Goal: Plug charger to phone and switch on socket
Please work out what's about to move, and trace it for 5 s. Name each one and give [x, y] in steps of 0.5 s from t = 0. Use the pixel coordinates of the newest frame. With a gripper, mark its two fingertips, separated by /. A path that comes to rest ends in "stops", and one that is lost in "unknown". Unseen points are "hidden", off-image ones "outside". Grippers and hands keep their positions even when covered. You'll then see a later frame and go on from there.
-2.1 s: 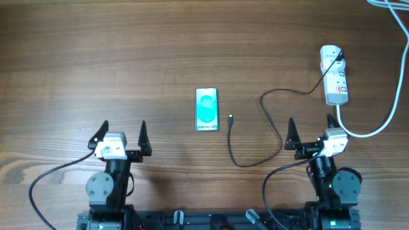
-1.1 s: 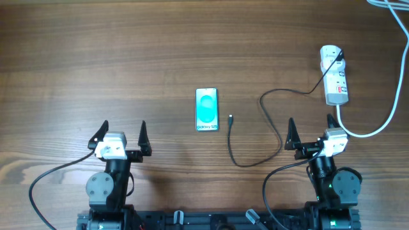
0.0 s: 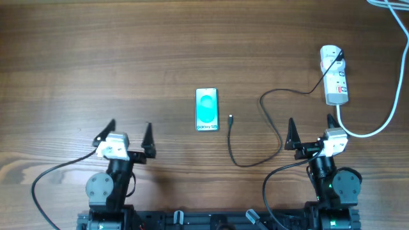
robot's left gripper: [117, 120]/[150, 124] [128, 111]/[159, 130] [146, 90]/[172, 91] [157, 110]/[193, 104] [169, 105]/[202, 97] [189, 103]/[218, 100] [191, 105]/[220, 104] [195, 107]/[223, 107] [192, 108]/[220, 107] stops

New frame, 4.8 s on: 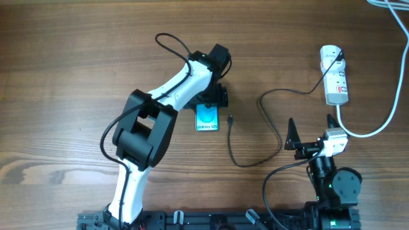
phone with turquoise screen: [207, 109] [206, 109] [212, 107] [222, 93] [224, 85] [226, 81] [227, 78] hidden [227, 77] stops
robot's left gripper: [193, 107]/[219, 106] [196, 106]/[217, 106] [202, 105]/[222, 102] [219, 97]/[232, 81] [219, 90]/[229, 70] [221, 85]/[230, 64] [222, 83]/[230, 61] stops
robot's right gripper: [291, 119]/[327, 115] [291, 119]/[327, 115] [291, 119]/[327, 115] [291, 119]/[327, 115] [282, 122]/[299, 119] [275, 126]/[291, 116] [231, 112]/[245, 111] [215, 86]/[251, 90] [222, 72]/[247, 77] [221, 76]/[237, 79] [224, 77]/[234, 79]

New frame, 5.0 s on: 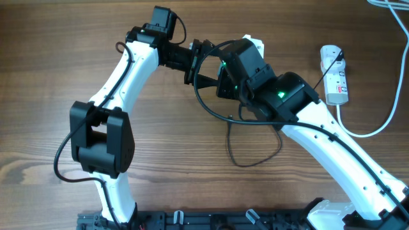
phone with turquoise screen: [227, 77] [227, 77] [227, 77] hidden [245, 72] [241, 71] [237, 66] [234, 62] [218, 65] [183, 79] [174, 79]
robot's left gripper: [223, 82]/[231, 59] [223, 82]/[231, 59] [221, 87]/[232, 53] [222, 85]/[232, 54] [225, 82]/[231, 55] [226, 78]/[231, 55] [227, 73]/[230, 59] [229, 67]/[229, 67] [220, 59]/[220, 59] [182, 77]/[182, 77] [171, 77]/[171, 77]
robot's right gripper: [224, 77]/[234, 79] [225, 77]/[232, 78] [229, 77]/[230, 77] [235, 74]/[235, 75] [238, 72]/[238, 73] [232, 71]/[232, 72] [230, 71]/[230, 72] [228, 56]/[231, 85] [229, 79]/[260, 100] [219, 116]/[250, 124] [216, 129]/[240, 133]

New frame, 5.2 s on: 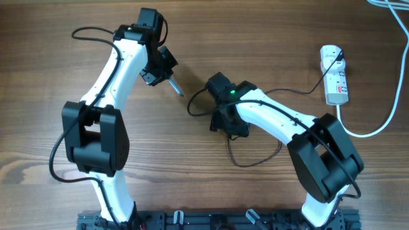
phone with turquoise screen: [171, 79] [167, 81] [167, 83] [167, 83] [167, 83] [167, 83] [183, 66] [197, 52] [184, 64] [173, 72] [167, 74]
robot's left gripper: [167, 77]/[168, 77] [163, 79]/[163, 78] [162, 80]/[163, 79] [162, 80]/[163, 79] [162, 80]/[162, 80] [162, 80]/[162, 80] [172, 71]/[172, 71] [209, 44]/[209, 43] [185, 66]/[185, 66] [170, 70]/[170, 70] [165, 70]/[165, 70]
robot's right gripper: [218, 128]/[237, 131] [223, 122]/[237, 124] [223, 123]/[235, 124] [225, 124]/[234, 125] [226, 125]/[232, 126] [228, 125]/[230, 126] [228, 127]/[229, 127] [226, 118]/[227, 118] [215, 113]/[246, 117] [214, 111]/[246, 116] [219, 122]/[237, 124]

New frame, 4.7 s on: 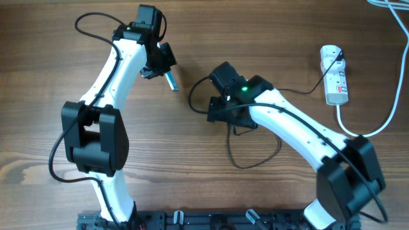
phone with turquoise screen: [168, 73] [167, 75] [167, 75] [167, 75] [171, 71] [194, 50] [217, 29] [216, 29] [214, 28] [216, 29] [219, 31]
black charging cable: [271, 123] [271, 123] [271, 123] [270, 123] [269, 121] [266, 113] [263, 105] [261, 103] [260, 101] stops
robot's left gripper: [166, 70]/[166, 70] [165, 70]/[165, 70] [165, 71]/[165, 71] [165, 72]/[165, 71] [171, 67]/[171, 67] [216, 32]/[216, 32] [215, 29]/[215, 29] [211, 28]/[211, 28] [212, 28]/[212, 28] [212, 28]/[212, 28] [218, 32]/[218, 32]
robot's right gripper: [215, 116]/[243, 120] [221, 125]/[236, 127] [225, 127]/[232, 128] [227, 127]/[230, 127] [223, 129]/[224, 129] [209, 122]/[210, 122] [219, 94]/[220, 94] [216, 83]/[217, 83] [213, 86]/[214, 86] [217, 85]/[218, 85] [220, 83]/[220, 83]

